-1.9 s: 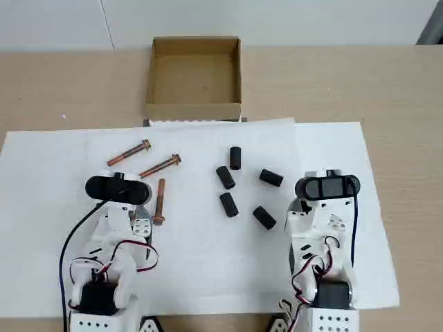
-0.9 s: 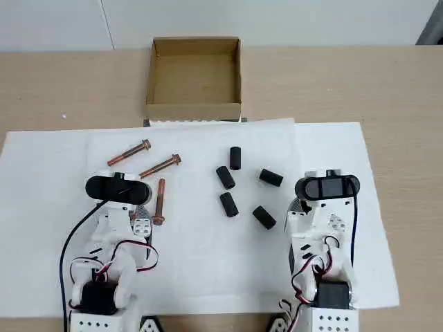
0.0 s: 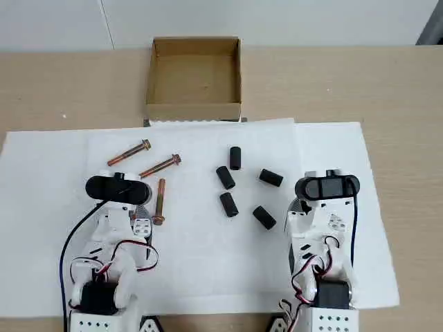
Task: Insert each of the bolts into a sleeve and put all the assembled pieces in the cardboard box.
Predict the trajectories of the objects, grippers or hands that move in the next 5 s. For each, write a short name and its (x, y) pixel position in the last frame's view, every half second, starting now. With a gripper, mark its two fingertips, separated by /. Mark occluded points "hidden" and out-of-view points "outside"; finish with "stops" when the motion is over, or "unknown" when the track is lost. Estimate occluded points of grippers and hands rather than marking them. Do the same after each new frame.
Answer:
left gripper: (136, 203)/(141, 205) (141, 199)/(146, 201) (132, 192)/(138, 194) (93, 178)/(100, 178) (99, 186)/(106, 186) (102, 190)/(109, 191) (104, 196)/(111, 196) (106, 201)/(113, 202) (107, 203)/(114, 204) (108, 205)/(115, 206) (119, 189)/(127, 193)
right gripper: (297, 199)/(302, 198) (297, 199)/(302, 198) (297, 199)/(302, 198) (297, 199)/(302, 198) (299, 191)/(305, 190) (301, 183)/(309, 180) (283, 181)/(293, 172) (265, 179)/(278, 163) (266, 184)/(277, 168) (267, 184)/(274, 172) (274, 182)/(280, 171)

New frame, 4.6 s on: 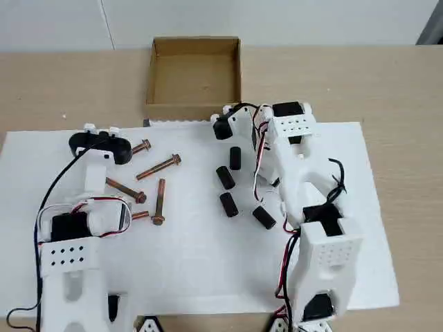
copper flange bolt: (160, 167) (160, 167) (160, 167) (160, 167) (160, 167) (160, 167) hidden hidden (159, 171) (157, 174) (153, 180)
black cylindrical sleeve: (270, 178) (278, 176) (287, 175) (292, 174) (293, 174) (293, 174) (297, 165) hidden hidden hidden (265, 193)
left gripper: (109, 205)/(116, 206) (122, 185)/(130, 190) (135, 164)/(144, 174) (145, 153)/(155, 165) (152, 158)/(159, 167) (158, 162)/(163, 169) (159, 147)/(163, 153) (160, 140)/(164, 146) (158, 158)/(164, 164) (153, 172)/(163, 174) (147, 178)/(162, 175)
right gripper: (267, 183)/(273, 172) (275, 182)/(282, 171) (284, 180)/(290, 169) (289, 179)/(296, 168) (289, 179)/(296, 168) (290, 179)/(297, 168) (292, 170)/(301, 160) (299, 187)/(311, 180) (303, 204)/(316, 201) (286, 203)/(301, 201) (255, 193)/(273, 187)

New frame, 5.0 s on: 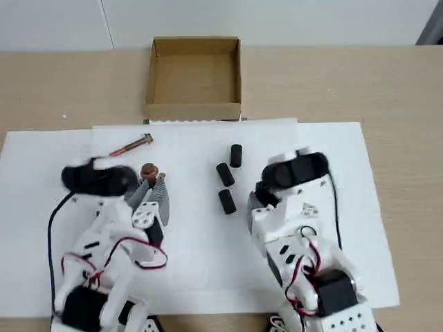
copper flange bolt: (153, 180) (168, 184) (183, 189) (198, 194) (204, 205) (212, 215) (218, 215) (249, 197) (243, 135) (218, 76) hidden
black cylindrical sleeve: (265, 193) (249, 201) (234, 209) (218, 217) (216, 220) hidden (223, 219) (251, 201) (244, 139) (219, 80) hidden
left gripper: (147, 178)/(162, 175) (162, 181)/(176, 177) (176, 183)/(189, 180) (190, 185)/(203, 182) (194, 197)/(209, 194) (194, 198)/(215, 203) (186, 187)/(200, 190) (151, 183)/(158, 185) (141, 195)/(147, 197) stops
right gripper: (255, 193)/(273, 187) (240, 203)/(257, 195) (226, 213)/(241, 203) (212, 223)/(225, 211) (210, 225)/(223, 214) (210, 226)/(223, 214) (214, 223)/(227, 212) (241, 198)/(257, 192) (234, 140)/(251, 135) (211, 84)/(226, 76) (209, 86)/(222, 76)

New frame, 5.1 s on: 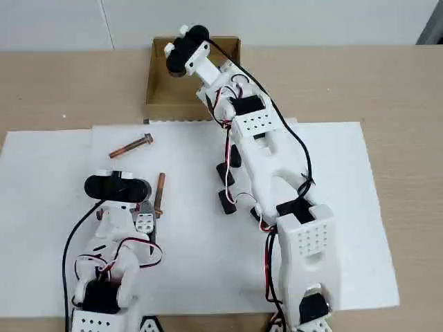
left gripper: (141, 199)/(146, 201) (141, 199)/(146, 201) (141, 199)/(146, 201) (141, 199)/(146, 201) (141, 199)/(146, 201) (141, 199)/(146, 201) (141, 199)/(146, 201) (141, 199)/(146, 201) (139, 195)/(145, 197) (135, 177)/(142, 179) (127, 150)/(136, 155)
right gripper: (210, 89)/(223, 79) (214, 89)/(231, 76) (220, 99)/(239, 88) (226, 130)/(245, 125) (225, 148)/(245, 144) (226, 156)/(244, 153) (232, 155)/(244, 153) (241, 145)/(254, 142) (259, 159)/(272, 157) (277, 197)/(291, 197) (274, 208)/(288, 207)

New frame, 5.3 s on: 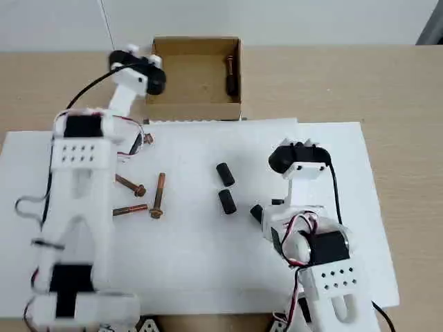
copper flange bolt: (132, 146) (132, 146) (132, 146) (133, 147) (134, 147) (160, 121) (192, 97) (195, 121) (176, 165) (165, 180) (166, 177)
black cylindrical sleeve: (278, 208) (277, 207) (277, 207) (277, 207) (277, 207) (280, 202) (286, 205) (288, 214) (272, 208) (238, 207) (213, 208)
left gripper: (123, 135)/(132, 142) (125, 137)/(137, 150) (126, 136)/(137, 150) (131, 142)/(136, 152) (133, 143)/(137, 149) (159, 117)/(163, 123) (189, 94)/(196, 100) (190, 119)/(201, 124) (170, 163)/(184, 164) (158, 176)/(172, 171) (155, 171)/(169, 164)
right gripper: (271, 210)/(286, 208) (269, 208)/(284, 207) (269, 208)/(284, 207) (269, 208)/(284, 207) (269, 208)/(284, 207) (272, 204)/(288, 202) (276, 205)/(294, 202) (278, 210)/(295, 206) (263, 206)/(279, 201) (229, 209)/(245, 201) (203, 210)/(219, 199)

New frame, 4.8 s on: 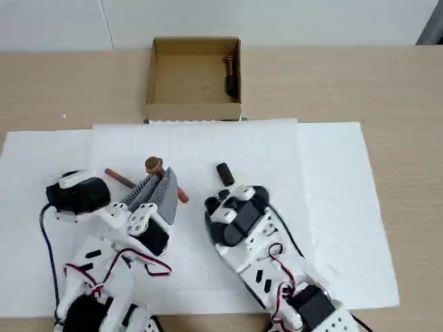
copper flange bolt: (166, 179) (165, 173) (179, 180) (188, 191) (197, 202) (205, 206) (212, 210) (248, 195) hidden (251, 113) (230, 76)
black cylindrical sleeve: (217, 209) (207, 205) (207, 205) (206, 207) (206, 208) (207, 208) (209, 207) (248, 196) (265, 191) (255, 132) (231, 79)
left gripper: (156, 174)/(170, 167) (154, 168)/(168, 161) (167, 174)/(182, 167) (177, 184)/(191, 179) (186, 195)/(200, 190) (178, 187)/(199, 186) (165, 174)/(196, 178) (132, 184)/(143, 185) (144, 186)/(151, 188) (151, 188)/(157, 190) (152, 189)/(158, 191)
right gripper: (207, 212)/(223, 202) (197, 208)/(213, 195) (197, 208)/(213, 195) (197, 209)/(212, 196) (197, 210)/(211, 196) (197, 210)/(212, 196) (198, 210)/(214, 196) (238, 199)/(254, 189) (254, 190)/(272, 184) (244, 134)/(263, 130) (223, 83)/(239, 77)

